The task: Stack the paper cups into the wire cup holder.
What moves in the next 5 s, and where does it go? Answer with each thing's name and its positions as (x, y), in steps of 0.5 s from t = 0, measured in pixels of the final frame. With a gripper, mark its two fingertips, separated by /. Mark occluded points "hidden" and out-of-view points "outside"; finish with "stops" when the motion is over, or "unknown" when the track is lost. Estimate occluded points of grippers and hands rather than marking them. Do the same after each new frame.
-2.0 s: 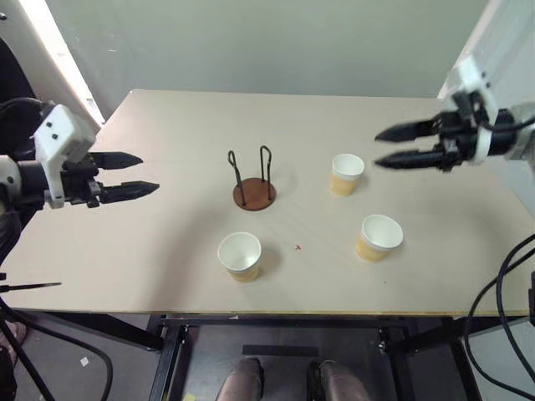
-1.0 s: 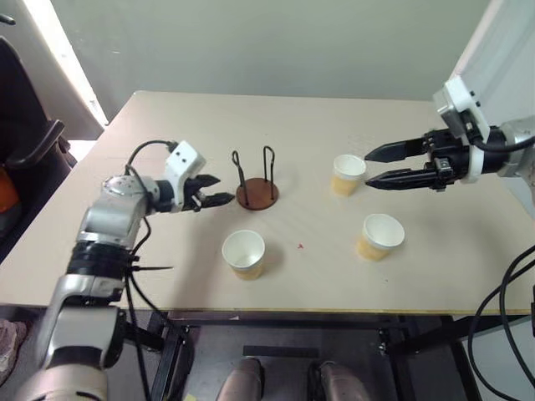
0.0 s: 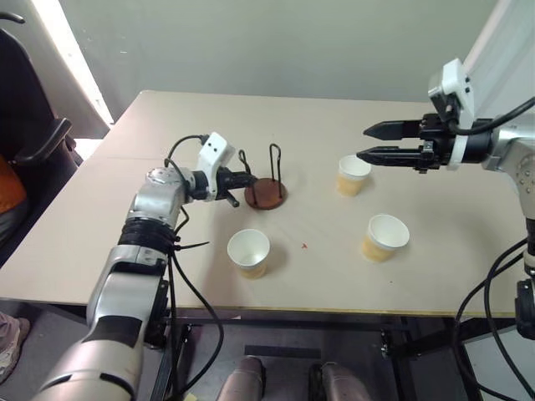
wire cup holder with wooden base: (264, 182) (308, 180) (308, 208) (308, 236) (307, 242) (307, 242) (305, 244) (304, 244) (303, 244) stops
tan paper cup: (385, 237) (390, 239) (389, 239) (389, 239) (389, 239) (389, 239) (388, 240) (386, 239) (379, 218) (358, 154) (315, 191)
left gripper: (253, 177)/(257, 180) (293, 174)/(296, 177) (294, 201)/(297, 206) (295, 229)/(298, 234) (294, 225)/(301, 252) (266, 207)/(267, 235) (223, 185)/(223, 226) (235, 182)/(236, 232) (239, 180)/(242, 234) (230, 180)/(235, 231) (227, 180)/(234, 231)
right gripper: (363, 132)/(355, 155) (366, 166)/(369, 192) (370, 181)/(373, 206) (374, 196)/(376, 220) (376, 199)/(379, 223) (380, 204)/(385, 238) (382, 224)/(390, 264) (376, 229)/(380, 258) (377, 218)/(373, 233) (362, 169)/(356, 175) (322, 204)/(316, 211)

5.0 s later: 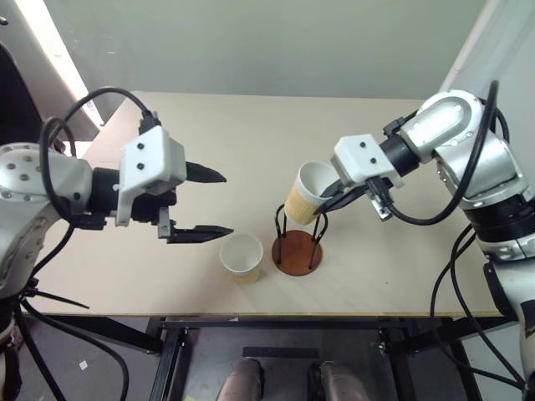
tan paper cup: (312, 193) (307, 212) (300, 232) stops
tan paper cup: hidden hidden (348, 174) (346, 175) (345, 175) (339, 162) (333, 146) (313, 189) (307, 204) (306, 214) (303, 226)
left gripper: (227, 180)/(234, 231) (223, 171)/(235, 218) (221, 157)/(237, 201) (228, 161)/(246, 202) (234, 166)/(254, 204) (230, 168)/(251, 207) (230, 167)/(249, 207) (233, 172)/(248, 213) (231, 172)/(247, 213) (234, 183)/(245, 224) (238, 202)/(241, 244)
right gripper: (319, 206)/(313, 214) (312, 188)/(316, 209) (306, 164)/(319, 199) (325, 170)/(333, 196) (344, 177)/(346, 194) (344, 170)/(341, 183) (341, 159)/(336, 167) (328, 202)/(323, 209) (323, 215)/(318, 222) (315, 211)/(320, 228) (300, 193)/(322, 231)

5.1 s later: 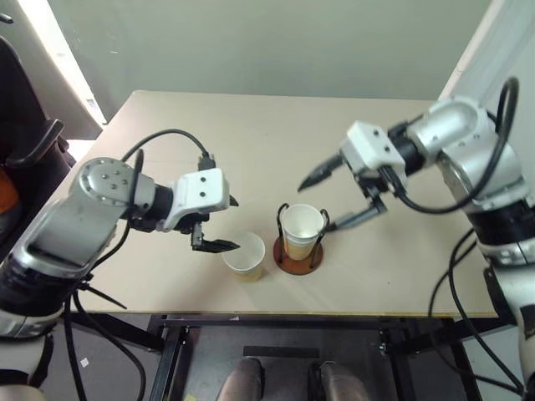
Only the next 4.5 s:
wire cup holder with wooden base: (299, 243) (298, 243) (300, 242) (303, 243) (307, 245) (311, 246) (314, 246) (313, 247) stops
tan paper cup: (301, 234) (299, 234) (302, 234) (304, 234) (309, 237) (314, 237) stops
tan paper cup: (303, 228) (300, 228) (304, 228) (306, 228) (310, 230) (315, 231) stops
tan paper cup: (244, 256) (239, 256) (236, 252) (239, 226) (283, 173) (297, 193) (308, 210) (313, 218) (317, 226) (318, 229)
left gripper: (239, 205)/(241, 246) (241, 220)/(240, 254) (238, 226)/(240, 250) (247, 207)/(248, 212) (289, 145)/(288, 153) (307, 167)/(306, 175) (323, 186)/(321, 195) (317, 176)/(311, 192) (312, 165)/(300, 188) (287, 170)/(275, 195)
right gripper: (298, 190)/(323, 231) (313, 205)/(324, 247) (336, 203)/(335, 241) (350, 197)/(349, 235) (376, 175)/(377, 215) (384, 179)/(382, 218) (390, 184)/(385, 223) (386, 187)/(382, 227) (381, 190)/(379, 231) (378, 191)/(376, 231)

